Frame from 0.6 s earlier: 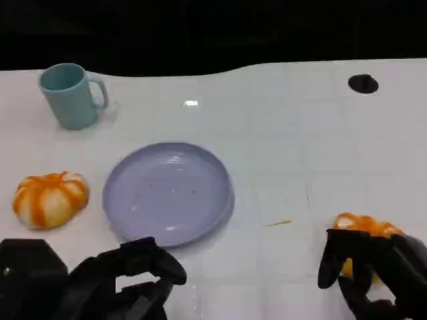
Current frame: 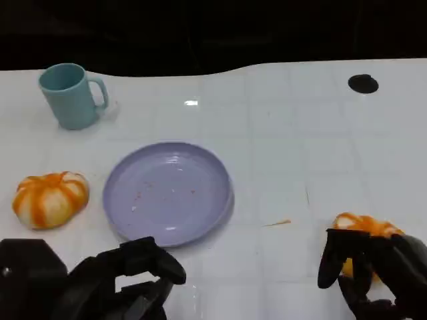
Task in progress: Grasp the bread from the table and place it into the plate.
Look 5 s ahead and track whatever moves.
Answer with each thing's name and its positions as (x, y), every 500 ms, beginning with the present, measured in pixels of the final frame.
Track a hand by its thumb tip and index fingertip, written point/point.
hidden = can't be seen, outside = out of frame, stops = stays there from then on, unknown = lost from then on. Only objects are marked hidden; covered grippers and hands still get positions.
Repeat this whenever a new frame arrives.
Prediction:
orange-striped bread bun: (367, 247) (367, 247) (367, 247) (367, 247) (367, 247) (365, 245) (358, 237) (352, 228) (327, 213) (271, 190) (216, 180)
right robot hand: (342, 279)/(324, 285) (343, 273)/(321, 265) (348, 270)/(323, 243) (362, 277)/(335, 217) (359, 288)/(335, 218) (352, 278)/(334, 221) (340, 263)/(326, 217) (329, 251)/(319, 212) (304, 240)/(296, 202) (250, 222)/(241, 185) (198, 209)/(186, 177)

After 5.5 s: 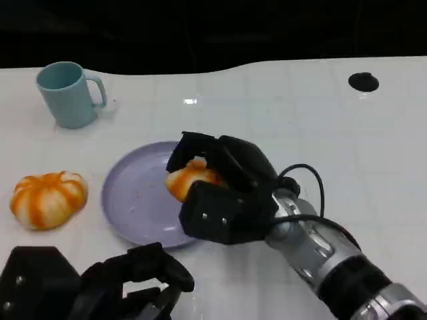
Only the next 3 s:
orange-striped bread bun: (200, 185) (195, 193) (190, 201) (187, 204) stops
right robot hand: (189, 203)/(169, 169) (192, 214)/(173, 167) (194, 224)/(176, 165) (228, 241)/(208, 192) (289, 262)/(269, 244) (336, 278)/(320, 285) (344, 286)/(328, 293)

